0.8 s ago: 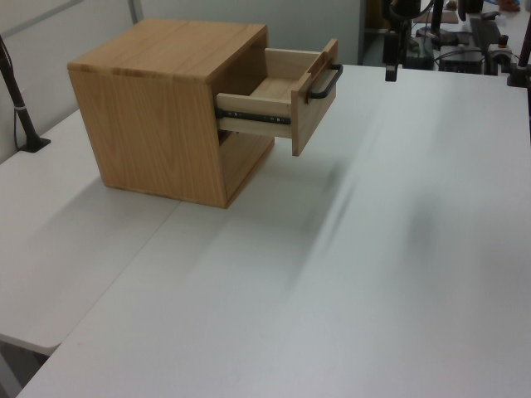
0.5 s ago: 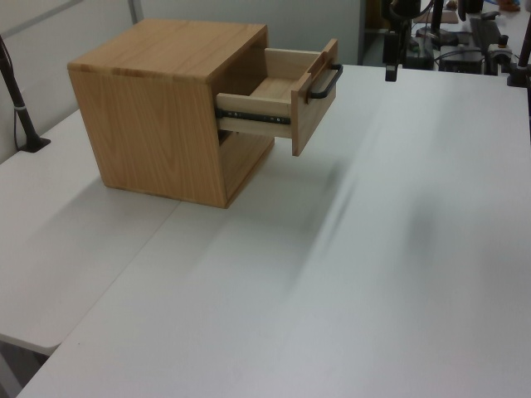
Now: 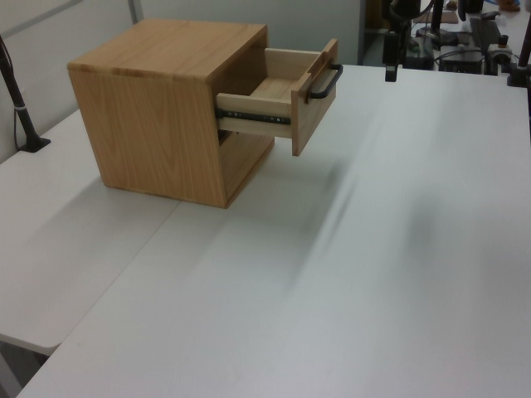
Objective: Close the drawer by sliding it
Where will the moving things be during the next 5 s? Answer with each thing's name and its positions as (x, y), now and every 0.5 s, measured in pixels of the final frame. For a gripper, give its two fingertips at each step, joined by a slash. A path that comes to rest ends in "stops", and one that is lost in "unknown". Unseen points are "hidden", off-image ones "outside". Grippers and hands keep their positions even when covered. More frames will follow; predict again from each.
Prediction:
wooden drawer with black handle: (279, 93) (279, 93) (279, 93) (279, 93) (278, 93) (261, 91) (233, 87) (213, 85) stops
gripper: (400, 65)/(391, 81) (398, 72)/(392, 82) (394, 82)/(393, 82) (380, 92)/(380, 93) (352, 104)/(352, 104) (323, 98)/(323, 98) (283, 86)/(283, 86) (260, 81)/(259, 81) (258, 81)/(258, 82) (273, 89)/(273, 89) (334, 89)/(334, 90)

